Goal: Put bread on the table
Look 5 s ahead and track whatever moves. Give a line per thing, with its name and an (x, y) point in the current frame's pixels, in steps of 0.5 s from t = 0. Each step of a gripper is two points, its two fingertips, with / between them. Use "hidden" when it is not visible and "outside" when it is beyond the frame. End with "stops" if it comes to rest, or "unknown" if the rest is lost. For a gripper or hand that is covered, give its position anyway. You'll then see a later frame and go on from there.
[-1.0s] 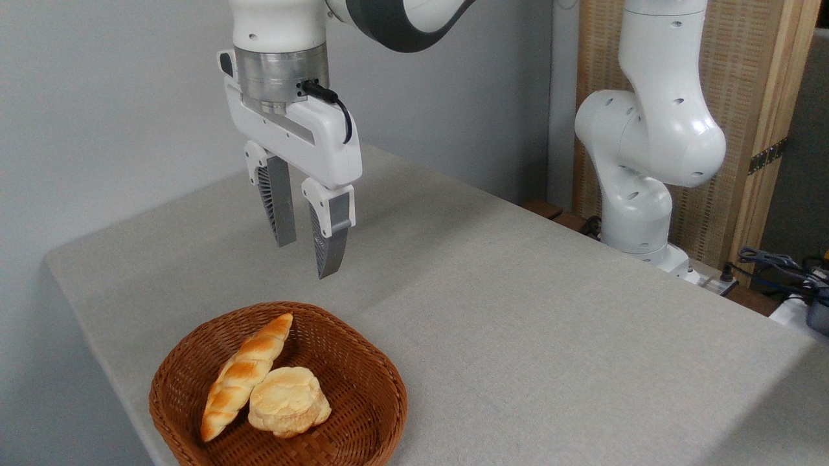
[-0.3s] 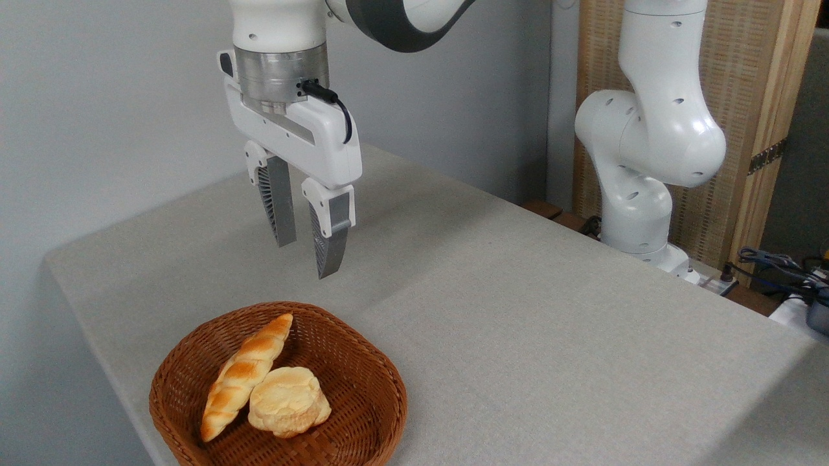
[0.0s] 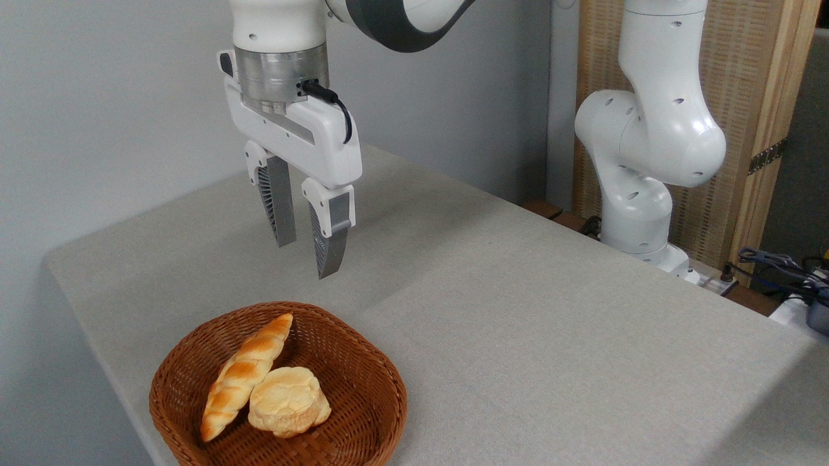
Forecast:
round cream puff bun: (289, 401) (289, 401) (289, 401) (289, 401) (289, 401) (289, 401) (289, 401) (297, 377) (306, 353) (316, 319) (337, 263)
robot gripper: (288, 243)/(328, 274) (288, 243)/(328, 274) (278, 264)/(320, 296) (274, 308)/(306, 347) (287, 344)/(306, 389) (294, 366)/(306, 413) (289, 381)/(299, 431) (298, 361)/(308, 401) (307, 342)/(317, 371) (318, 312)/(328, 332) (338, 256)/(353, 271)

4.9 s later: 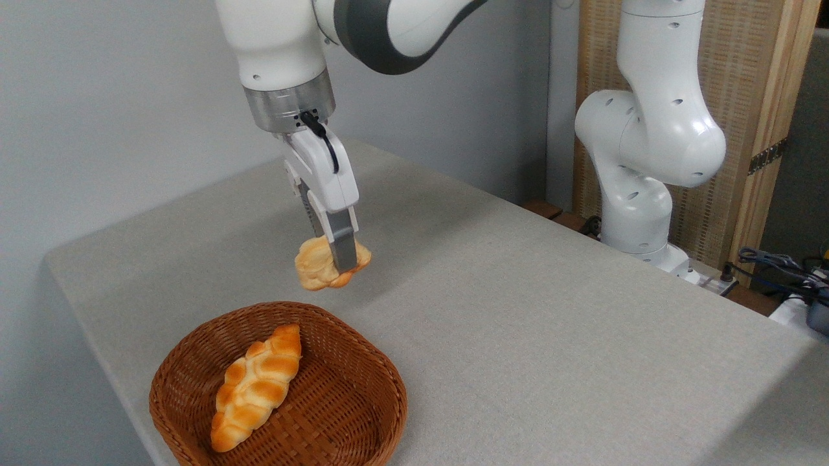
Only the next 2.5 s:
round cream puff bun: (332, 261) (358, 269) (368, 275) (373, 278) stops
robot gripper: (333, 255)/(347, 271) (358, 260)/(374, 275) (365, 265)/(383, 281) (363, 262)/(387, 285) (319, 243)/(347, 275) (275, 252)/(309, 287)

